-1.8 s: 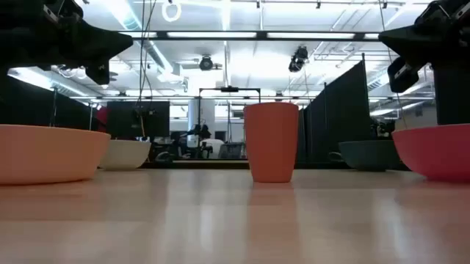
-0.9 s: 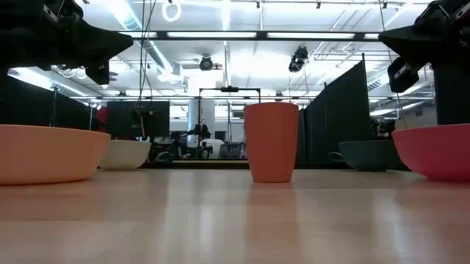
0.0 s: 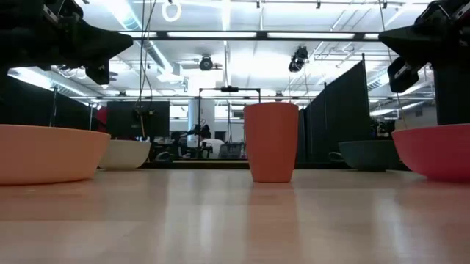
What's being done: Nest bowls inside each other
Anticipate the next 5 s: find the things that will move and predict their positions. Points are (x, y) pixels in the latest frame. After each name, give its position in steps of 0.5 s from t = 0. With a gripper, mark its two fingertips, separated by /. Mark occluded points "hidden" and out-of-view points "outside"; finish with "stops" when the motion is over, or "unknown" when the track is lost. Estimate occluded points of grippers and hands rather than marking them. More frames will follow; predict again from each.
robot's left gripper: (131, 40)/(131, 40) (131, 40)/(131, 39) (132, 38)/(131, 38) (132, 38)/(132, 38) (132, 39)/(132, 39) (132, 38)/(132, 38) (132, 37)/(132, 37) (134, 41)/(134, 41) (136, 46)/(136, 46) (137, 43)/(137, 41) (117, 62)/(118, 57)
robot's right gripper: (379, 39)/(379, 39) (379, 39)/(379, 39) (379, 39)/(379, 39) (379, 39)/(379, 39) (379, 39)/(379, 39) (375, 40)/(375, 40) (372, 37)/(372, 37) (369, 41)/(369, 41) (368, 42)/(368, 42) (369, 34)/(369, 34) (372, 22)/(372, 22)

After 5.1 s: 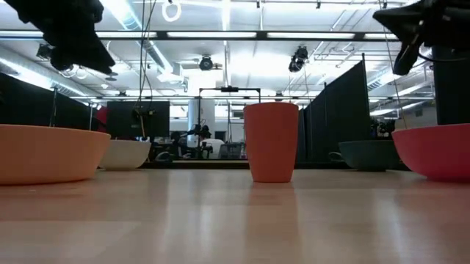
orange bowl: (38, 155) (38, 155) (38, 155) (38, 155) (38, 155) (38, 155) (43, 154) (74, 153) (134, 147) (170, 143) (168, 148)
robot's left gripper: (111, 73)/(114, 66) (108, 82)/(112, 69) (81, 106)/(82, 96) (67, 121)/(59, 121) (63, 130)/(55, 134) (55, 143)/(52, 145) (54, 148)/(53, 149) (85, 141)/(85, 141) (129, 125)/(129, 125) (146, 137)/(146, 137) (149, 149)/(151, 148)
robot's right gripper: (374, 13)/(374, 13) outside outside outside outside outside stops

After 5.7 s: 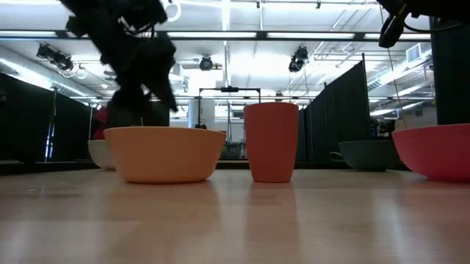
beige bowl: (120, 155) (120, 155) (120, 155) (120, 155) (120, 155) (120, 155) (120, 155) (116, 155) (109, 153) (124, 132) (162, 83)
robot's left gripper: (173, 113)/(185, 101) (170, 76)/(183, 73) (147, 86)/(162, 88) (130, 108)/(144, 115) (123, 124)/(135, 131) (124, 130)/(136, 136) (123, 140)/(132, 145) (124, 145)/(125, 146) (125, 146)/(125, 146) (145, 115)/(145, 115) (167, 66)/(167, 66)

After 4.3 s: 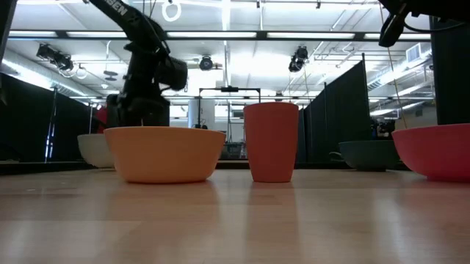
orange bowl: (164, 154) (164, 154) (164, 154) (164, 154) (164, 154) (166, 154) (167, 154) (160, 155) (151, 154) stops
beige bowl: (109, 151) (147, 102) (171, 67) (180, 68) (170, 100) (177, 113) (177, 120) (161, 138) (149, 144) stops
robot's left gripper: (126, 138)/(126, 138) (162, 87)/(162, 87) (162, 37)/(162, 37) (158, 37)/(158, 37) (151, 68)/(151, 68) (155, 91)/(155, 91) (163, 101)/(163, 101) (141, 132)/(138, 131) (149, 135)/(136, 131) (183, 98)/(170, 79) (235, 34)/(236, 7)

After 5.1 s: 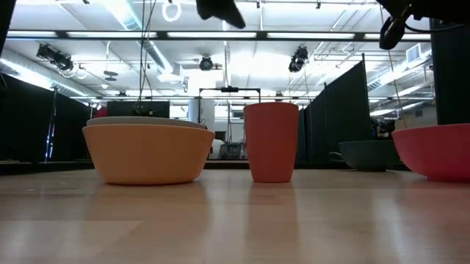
robot's left gripper: (242, 23)/outside outside outside outside stops
robot's right gripper: outside outside outside (421, 50)/(421, 50) (453, 75)/(451, 78) (434, 80)/(432, 91) (425, 104)/(423, 111) (409, 114)/(414, 122) (392, 120)/(403, 129) (387, 106)/(398, 121) (383, 99)/(396, 115)

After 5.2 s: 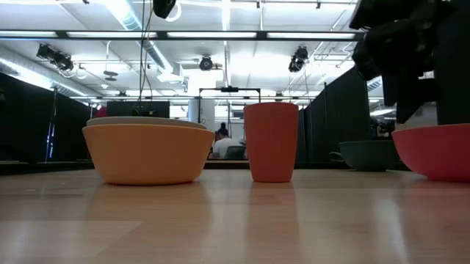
red bowl: (452, 152) (452, 152) (452, 152) (436, 149) (409, 145) (377, 127) (335, 87) (284, 58) (234, 35) (210, 34) (195, 39)
robot's right gripper: (387, 106)/(399, 121) (389, 121)/(404, 133) (389, 133)/(404, 142) (390, 136)/(392, 138) (387, 133)/(387, 133) (356, 98)/(356, 98) (321, 57)/(321, 57) (279, 23)/(279, 23) outside outside outside

